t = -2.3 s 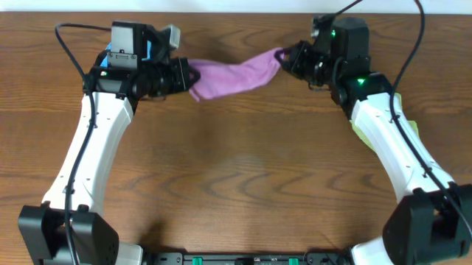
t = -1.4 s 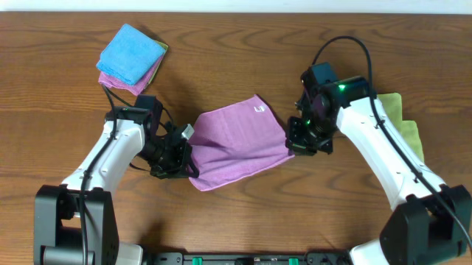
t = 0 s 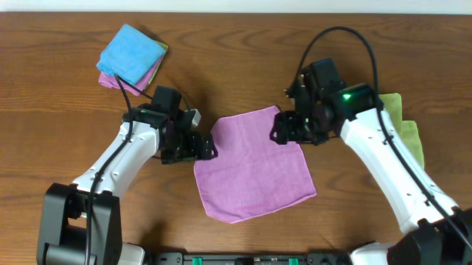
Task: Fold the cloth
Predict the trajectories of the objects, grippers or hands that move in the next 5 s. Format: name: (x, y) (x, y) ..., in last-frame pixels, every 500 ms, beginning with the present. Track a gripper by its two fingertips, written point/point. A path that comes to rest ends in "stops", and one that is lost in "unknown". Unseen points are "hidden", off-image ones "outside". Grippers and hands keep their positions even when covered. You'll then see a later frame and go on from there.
purple cloth: (254, 166) (254, 166) (254, 166) (254, 166) (254, 166) (254, 166) (254, 166) (254, 166) (253, 164) (257, 166) (263, 170)
robot's left gripper: (188, 157)/(217, 155) (194, 151)/(218, 146) (202, 144)/(221, 140) (212, 146)/(220, 144) (207, 147)/(226, 143) (207, 138)/(226, 137) (202, 136)/(220, 135) (206, 140)/(219, 140) (214, 142)/(215, 142) (242, 140)/(243, 140) (255, 160)/(265, 164)
robot's right gripper: (271, 137)/(294, 137) (253, 144)/(264, 143) (262, 170)/(266, 170) (262, 169)/(263, 169) (263, 173)/(264, 173) (262, 171)/(263, 172) (262, 171)/(263, 171) (262, 171)/(263, 171) (264, 179)/(264, 179) (260, 177)/(260, 177) (267, 180)/(268, 180)

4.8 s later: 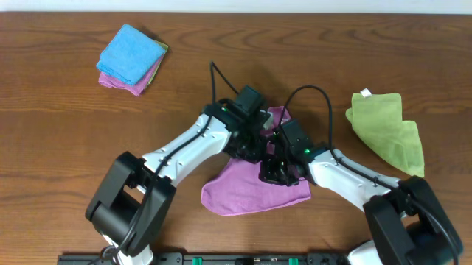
robot's left gripper: (259, 157)/(263, 159) (253, 159)/(265, 164) (246, 145)/(265, 152) (243, 149)/(263, 154) (247, 154)/(264, 157) (247, 155)/(264, 157) (248, 150)/(265, 152) (245, 151)/(261, 154) (246, 153)/(263, 155) (250, 155)/(265, 157) (251, 154)/(263, 155)
robot's right gripper: (260, 178)/(261, 178) (280, 171)/(283, 172) (281, 168)/(285, 169) stops

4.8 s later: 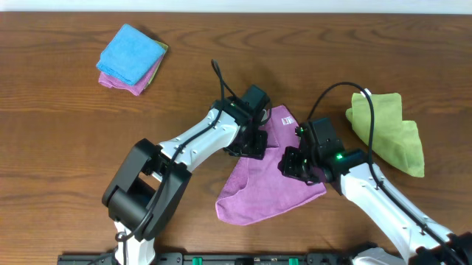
purple cloth: (270, 172) (270, 172) (270, 172) (267, 166) (261, 161) (257, 159) stops
robot's left gripper: (250, 154)/(264, 157) (253, 152)/(263, 154) (256, 155)/(257, 155) (241, 138)/(241, 138) (199, 105)/(200, 105) (169, 115)/(199, 111) (165, 131)/(197, 119) (162, 151)/(195, 137) (160, 182)/(191, 164) (184, 194)/(206, 171) (192, 198)/(210, 174)
robot's right gripper: (279, 166)/(283, 168) (279, 166)/(283, 168) (279, 166)/(283, 168) (279, 167)/(283, 168) (278, 168)/(282, 169) (278, 162)/(291, 165) (294, 169)/(325, 178) (295, 178)/(323, 187) (294, 174)/(322, 182) (294, 172)/(321, 185) (294, 167)/(319, 186)

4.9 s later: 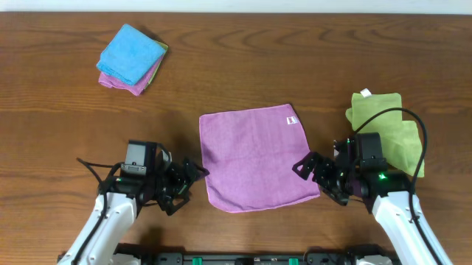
purple cloth: (257, 159) (257, 159) (257, 159) (257, 159) (255, 152) (253, 141) (250, 129) (252, 123) stops
robot's left gripper: (190, 197)/(208, 173) (209, 196)/(227, 174) (221, 189)/(221, 189) (222, 186)/(222, 186) (222, 179)/(222, 179) (212, 155)/(212, 155) (204, 132)/(204, 132) (207, 104)/(207, 104) (205, 113)/(205, 113) (188, 102)/(200, 89) (217, 107)/(217, 107)
robot's right gripper: (294, 168)/(319, 186) (295, 167)/(319, 186) (296, 168)/(321, 188) (297, 174)/(319, 192) (301, 179)/(301, 179) (303, 148)/(303, 148) (294, 125)/(294, 125) (298, 118)/(298, 118) (295, 112)/(307, 119) (290, 108)/(313, 120) (298, 119)/(320, 136)

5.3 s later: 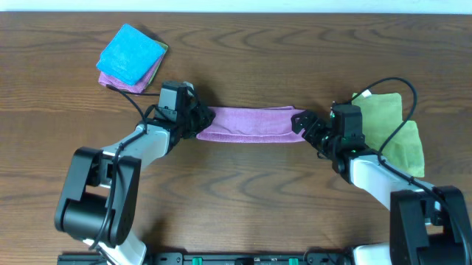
purple cloth: (251, 124) (245, 122) (240, 120) (235, 118) (221, 118) (214, 120) (212, 121) (216, 120) (218, 117) (226, 103) (206, 63)
robot's left gripper: (213, 115)/(214, 115) (209, 120)/(210, 119) (207, 121)/(208, 121) (206, 121)/(207, 121) (205, 122)/(206, 122) (187, 112)/(191, 108) (164, 121)/(182, 106) (168, 141)/(188, 119) (194, 148)/(212, 126) (218, 123)/(218, 123) (205, 54)/(205, 54)
robot's right gripper: (293, 118)/(314, 136) (279, 114)/(298, 127) (283, 117)/(283, 117) (253, 101)/(253, 101) (220, 111)/(220, 111) (195, 118)/(209, 116) (194, 117)/(211, 115) (252, 119)/(285, 117) (287, 163)/(321, 160) (295, 186)/(328, 188) (295, 186)/(328, 188)

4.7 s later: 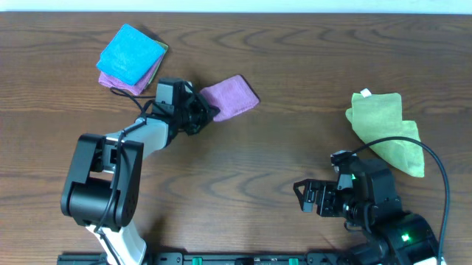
purple cloth: (229, 98) (190, 39) (134, 20) (120, 20) (128, 36) (133, 45) (131, 46) (129, 49) (127, 51) (123, 54) (122, 54)
robot's left gripper: (217, 109)/(218, 108) (184, 30)/(184, 30) (122, 11)/(122, 11) (122, 14)/(122, 13) (131, 44)/(133, 43) (133, 64)/(139, 58) (103, 63)/(116, 49) (97, 47)/(98, 46) (119, 38)/(119, 38) (111, 57)/(112, 57) (99, 60)/(113, 49)

